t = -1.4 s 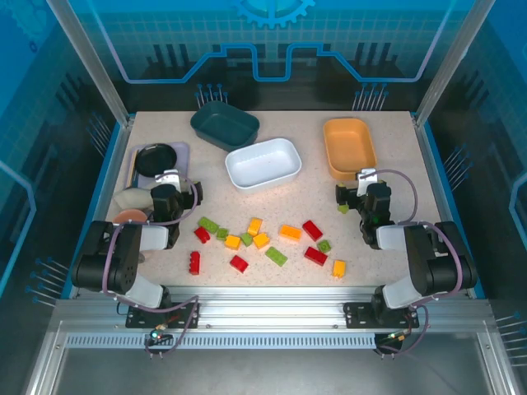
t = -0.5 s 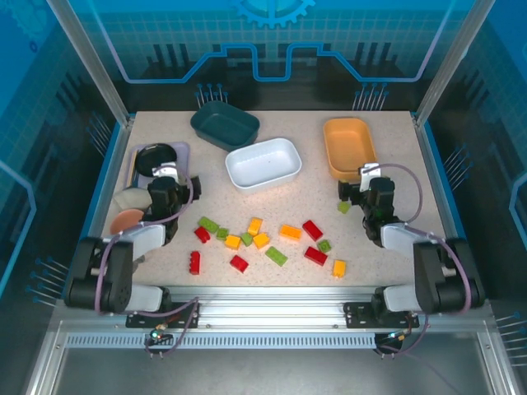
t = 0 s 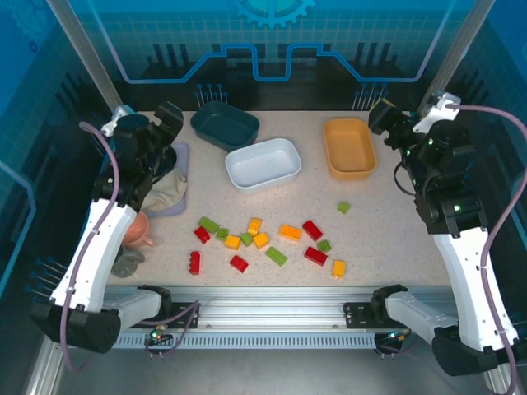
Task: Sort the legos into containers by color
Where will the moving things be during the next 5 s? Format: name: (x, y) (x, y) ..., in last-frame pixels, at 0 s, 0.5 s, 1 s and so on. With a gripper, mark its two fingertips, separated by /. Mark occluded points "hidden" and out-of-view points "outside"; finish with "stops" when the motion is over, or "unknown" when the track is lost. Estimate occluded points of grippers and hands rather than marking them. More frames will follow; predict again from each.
dark teal container: (225, 126) (225, 126) (225, 126) (225, 126) (226, 132) (226, 137) (227, 143) (226, 157) (227, 164) stops
white container: (263, 165) (263, 165) (263, 165) (263, 165) (270, 163) (276, 162) stops
robot's left gripper: (155, 138)/(172, 112) (190, 184)/(207, 163) (207, 153)/(219, 136) (212, 152)/(221, 139) (213, 150)/(219, 142) (214, 148)/(215, 147) (208, 156)/(208, 156) (202, 169)/(203, 169) (205, 170)/(206, 170) (199, 154)/(220, 152) (225, 149)/(243, 140)
robot's right gripper: (381, 103)/(412, 116) (320, 170)/(338, 180) (275, 186)/(289, 198) (263, 180)/(273, 193) (263, 180)/(269, 188) (276, 189)/(277, 190) (304, 173)/(305, 173) (303, 170)/(304, 170) (296, 168)/(303, 168) (336, 137)/(354, 143) (371, 149)/(386, 154)

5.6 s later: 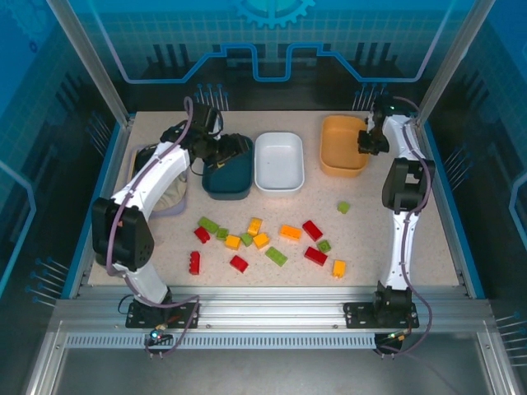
white container: (279, 164) (275, 165) (269, 166) stops
orange container: (344, 146) (333, 155) (320, 164) stops
small green lego brick: (343, 207) (343, 207) (343, 207) (343, 207) (343, 207) (346, 208) (350, 209) hidden hidden hidden (319, 175)
robot's left gripper: (227, 161)/(244, 151) (224, 167)/(242, 157) (224, 169)/(242, 160) (243, 197)/(263, 190) (252, 205)/(271, 198) (252, 206)/(271, 199) (255, 204)/(275, 198) (260, 184)/(280, 176) (237, 200)/(259, 189) (214, 246)/(229, 225) (227, 251)/(236, 231)
robot's right gripper: (362, 154)/(364, 154) (345, 163)/(346, 163) (337, 167)/(350, 167) (342, 206)/(358, 210) (334, 208)/(354, 210) (337, 207)/(348, 208) (344, 205)/(353, 207) (321, 169)/(329, 170) (309, 165)/(327, 167) (275, 203)/(291, 194) (270, 234)/(285, 221)

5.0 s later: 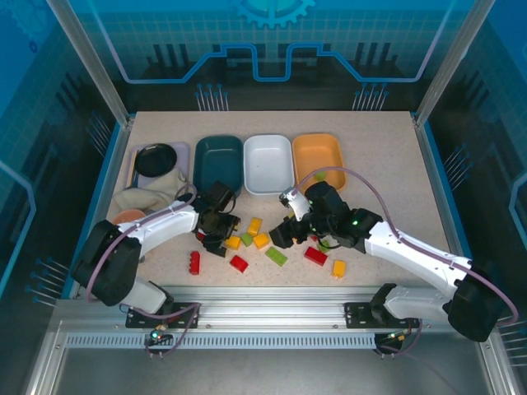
yellow lego brick: (232, 242) (233, 242) (233, 212) (223, 163) (223, 166) (224, 170) (224, 173) (224, 173) (224, 173) hidden (224, 173)
long red lego brick: (312, 230) (312, 230) (312, 230) (312, 230) (312, 230) (312, 230) (312, 230) (312, 229) hidden (268, 175) (267, 175)
robot's left gripper: (226, 251)/(235, 231) (231, 248)/(235, 239) (228, 209)/(234, 201) (220, 166)/(227, 160) (216, 176)/(231, 167) (228, 177)/(252, 162) (231, 213)/(255, 200) (230, 217)/(253, 202) (233, 198)/(255, 181) (226, 192)/(247, 173) (208, 211)/(230, 190)
robot's right gripper: (270, 234)/(285, 221) (271, 233)/(285, 221) (271, 212)/(288, 201) (268, 195)/(286, 190) (279, 204)/(299, 201) (306, 231)/(325, 223) (308, 237)/(322, 231) (309, 231)/(316, 228) (287, 191)/(294, 188) (262, 177)/(274, 174) (263, 166)/(279, 162)

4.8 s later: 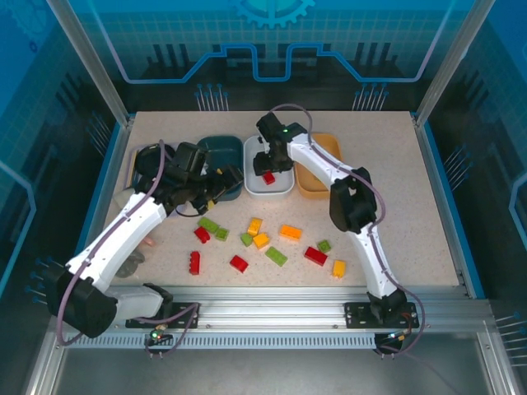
yellow lego brick: (338, 268) (338, 268) (338, 268) (338, 268) (337, 267) hidden hidden (225, 184) (224, 186) stops
robot's left gripper: (217, 200)/(239, 181) (204, 228)/(225, 206) (237, 237)/(260, 222) (246, 232)/(270, 219) (245, 231)/(269, 217) (243, 231)/(266, 217) (189, 208)/(212, 187) (183, 215)/(205, 193) (180, 224)/(202, 203) (164, 258)/(186, 236) (194, 256)/(216, 238)
robot's right gripper: (260, 172)/(276, 170) (273, 187)/(289, 180) (318, 230)/(336, 227) (335, 266)/(354, 270) (330, 265)/(346, 270) (334, 261)/(343, 263) (249, 189)/(257, 188) (219, 182)/(226, 181) (214, 176)/(229, 173) (230, 230)/(245, 220) (305, 253)/(334, 248)

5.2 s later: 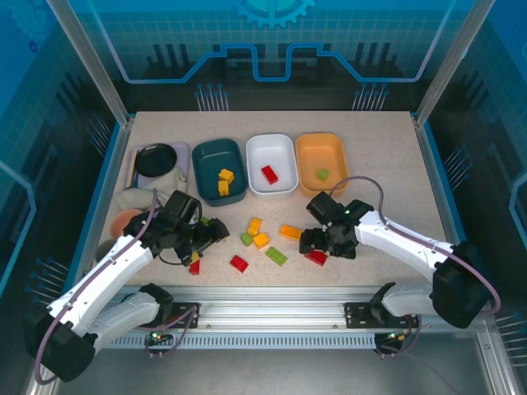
long red lego brick: (315, 256) (315, 256) (305, 240) (292, 220) hidden (263, 155) stops
robot's left gripper: (202, 254)/(225, 237) (206, 248)/(229, 232) (208, 245)/(231, 229) (208, 216)/(231, 200) (214, 194)/(236, 177) (220, 183)/(242, 167) (232, 204)/(255, 193) (250, 227)/(274, 221) (250, 228)/(275, 223) (251, 226)/(275, 220) (260, 190)/(283, 179)
robot's right gripper: (307, 251)/(337, 254) (303, 248)/(330, 262) (305, 251)/(322, 261) (277, 201)/(296, 207) (261, 156)/(277, 162) (254, 152)/(273, 160) (288, 181)/(310, 187) (319, 243)/(338, 255) (321, 241)/(333, 251) (325, 227)/(330, 230) (315, 158)/(320, 160)

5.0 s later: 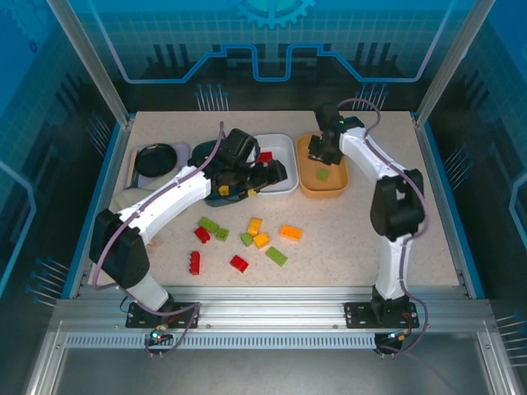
yellow lego brick: (254, 226) (254, 226) (254, 226) (253, 223) (251, 218) (233, 187) (216, 170) stops
robot's left gripper: (260, 190)/(283, 179) (250, 198)/(274, 186) (240, 219)/(263, 216) (249, 225)/(262, 225) (249, 221)/(259, 222) (228, 182)/(238, 181) (208, 165)/(218, 162) (202, 165)/(219, 160) (183, 176)/(204, 163) (172, 218)/(191, 200) (191, 228)/(210, 212)
robot's right gripper: (315, 158)/(320, 160) (306, 158)/(321, 163) (294, 190)/(314, 191) (304, 224)/(322, 223) (303, 225)/(321, 225) (289, 216)/(307, 215) (261, 197)/(279, 194) (241, 223)/(256, 212) (235, 273)/(246, 256) (239, 271)/(244, 262) (239, 245)/(245, 239)

